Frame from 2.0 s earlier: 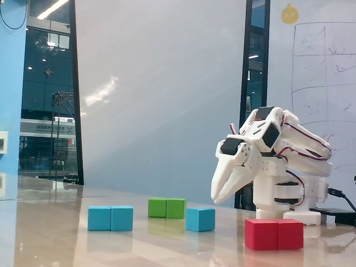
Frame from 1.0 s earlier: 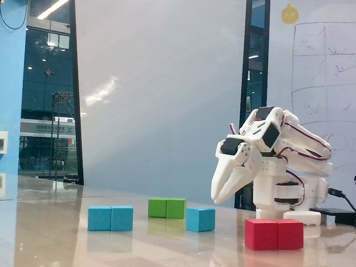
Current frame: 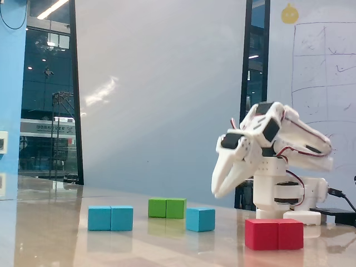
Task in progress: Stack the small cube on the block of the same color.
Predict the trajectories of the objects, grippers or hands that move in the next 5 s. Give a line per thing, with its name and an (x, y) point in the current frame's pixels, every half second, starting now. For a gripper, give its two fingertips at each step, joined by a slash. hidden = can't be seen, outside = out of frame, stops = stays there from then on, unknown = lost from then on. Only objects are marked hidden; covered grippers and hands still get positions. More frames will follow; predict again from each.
gripper: (216, 195)/(216, 195) (206, 163)/(206, 163) (207, 182)/(207, 182) (209, 189)/(205, 188) (214, 196)/(191, 192) (209, 207)/(186, 204) (214, 215)/(192, 216) (211, 223)/(189, 224) (212, 225)/(191, 225) (210, 224)/(196, 225) (206, 222)/(192, 222)

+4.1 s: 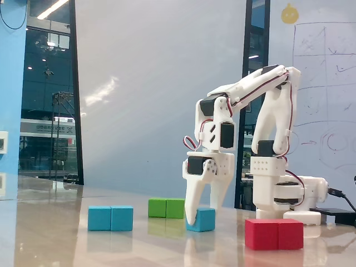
small blue cube: (201, 220) (199, 216) (197, 212) (183, 185) (152, 172) (129, 181) (123, 194) (121, 196) stops
gripper: (210, 224)/(193, 225) (210, 224)/(196, 225) (203, 219)/(189, 218) (190, 184)/(175, 181) (160, 178)/(144, 174) (134, 188)/(117, 184) (131, 201)/(113, 199) (129, 201)/(111, 199) (129, 200)/(93, 196) (124, 197)/(88, 193) (122, 191)/(90, 185)

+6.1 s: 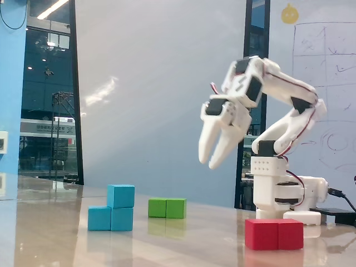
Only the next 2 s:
gripper: (209, 167)/(203, 163) (220, 205)/(216, 200) (220, 204)/(216, 199) (220, 204)/(216, 199) (221, 203)/(221, 203)

